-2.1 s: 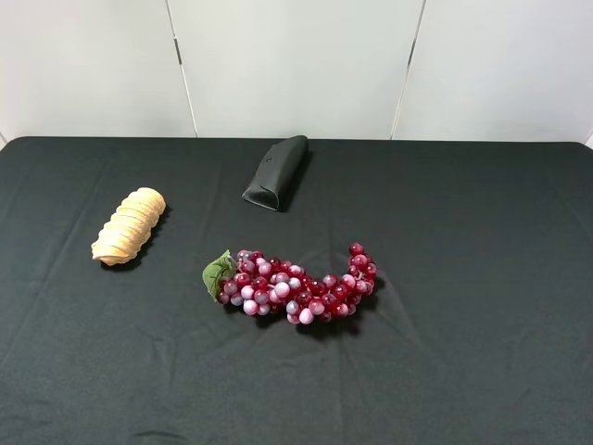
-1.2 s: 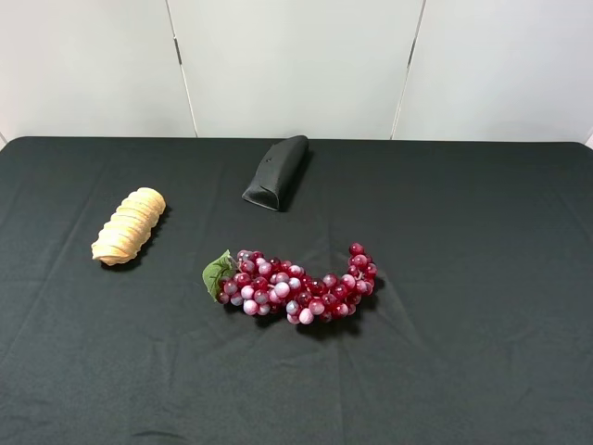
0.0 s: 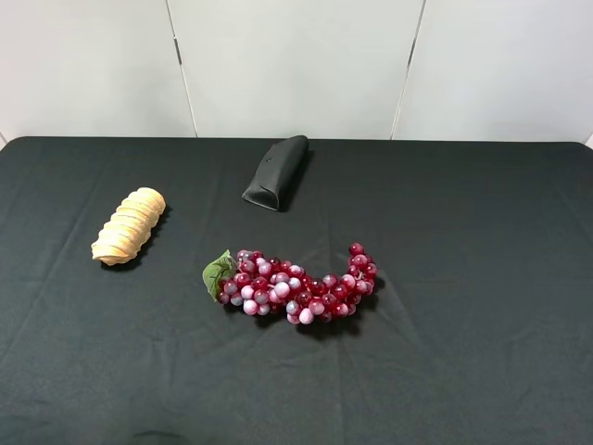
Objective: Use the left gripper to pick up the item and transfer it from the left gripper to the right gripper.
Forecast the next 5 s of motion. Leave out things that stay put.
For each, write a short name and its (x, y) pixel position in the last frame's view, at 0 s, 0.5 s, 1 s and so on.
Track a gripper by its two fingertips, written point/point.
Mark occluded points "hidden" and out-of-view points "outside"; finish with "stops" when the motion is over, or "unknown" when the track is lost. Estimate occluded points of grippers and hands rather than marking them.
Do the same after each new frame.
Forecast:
ridged yellow bread roll: (129, 226) (129, 226) (129, 226) (129, 226) (129, 226) (129, 226) (130, 226) (132, 226) (124, 217) (102, 190) (129, 191)
left gripper: outside (0, 197)/(33, 190) (24, 228)/(109, 222) (56, 244)/(131, 240) (72, 248)/(140, 247) (85, 250)/(146, 251) (98, 250)/(142, 253) (107, 248)/(131, 253) (97, 239)/(121, 245) (70, 215)/(96, 222) (93, 212)/(115, 225)

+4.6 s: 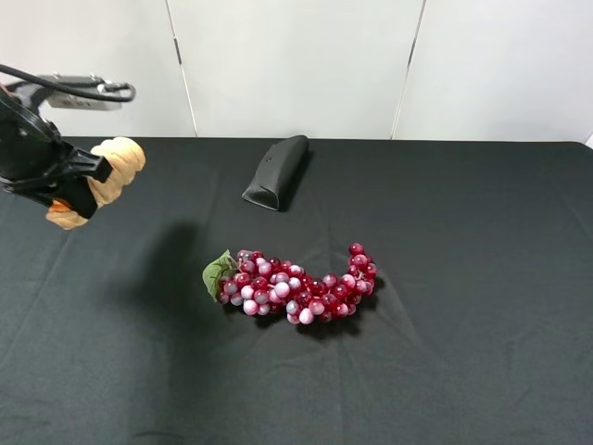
ridged yellow bread roll: (96, 183) (137, 194) (188, 198) (244, 198) (269, 193) (276, 182) (278, 177) (283, 174) (302, 164) (313, 164) (313, 164)
left gripper: (63, 209)/(90, 216) (100, 213)/(121, 228) (149, 210)/(164, 230) (203, 203)/(214, 226) (227, 195)/(237, 220) (234, 186)/(243, 210) (236, 182)/(246, 206) (242, 178)/(252, 203) (260, 171)/(271, 195) (271, 173)/(282, 199) (273, 173)/(284, 199)
right gripper: outside outside outside outside outside (447, 204)/(500, 228) (418, 169)/(465, 198) (369, 129)/(408, 161) (316, 131)/(357, 156) (297, 140)/(333, 161) (302, 142)/(329, 159)

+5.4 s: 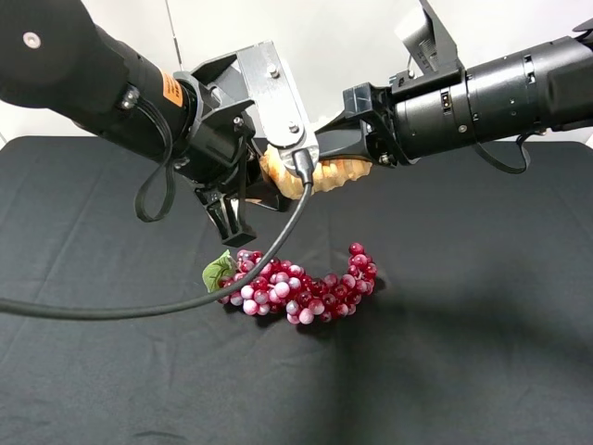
left gripper: (273, 173)/(284, 199) (270, 141)/(289, 223) (246, 133)/(274, 226) (151, 132)/(194, 225) (76, 127)/(133, 220) outside outside outside outside outside outside
right gripper: (307, 146)/(321, 157) (308, 146)/(321, 157) (309, 146)/(321, 158) (309, 146)/(321, 158) (309, 146)/(321, 158) (309, 147)/(321, 158) (311, 150)/(323, 161) (314, 152)/(326, 163) stops

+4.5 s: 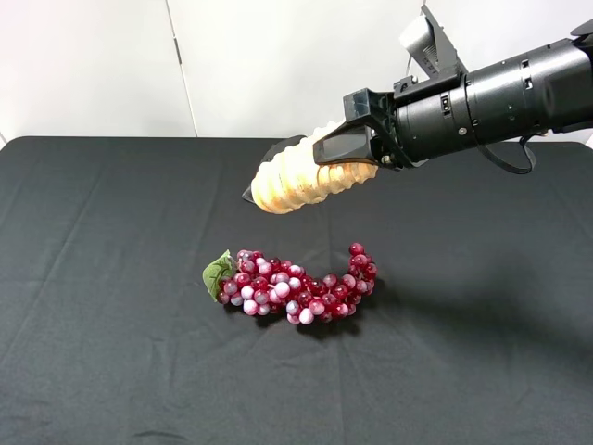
ridged yellow bread roll: (312, 171) (314, 173) (330, 172) (377, 172) (425, 192) (434, 211) (448, 205) (456, 209) (463, 222) (473, 234) (482, 240)
right gripper: (314, 152)/(326, 163) (315, 155)/(327, 166) (331, 154)/(344, 166) (380, 155)/(393, 169) (428, 176)/(439, 190) (436, 195)/(448, 208) (447, 189)/(461, 205) (436, 180)/(475, 210) (448, 167)/(502, 201) (484, 166)/(549, 196) (519, 172)/(591, 202)

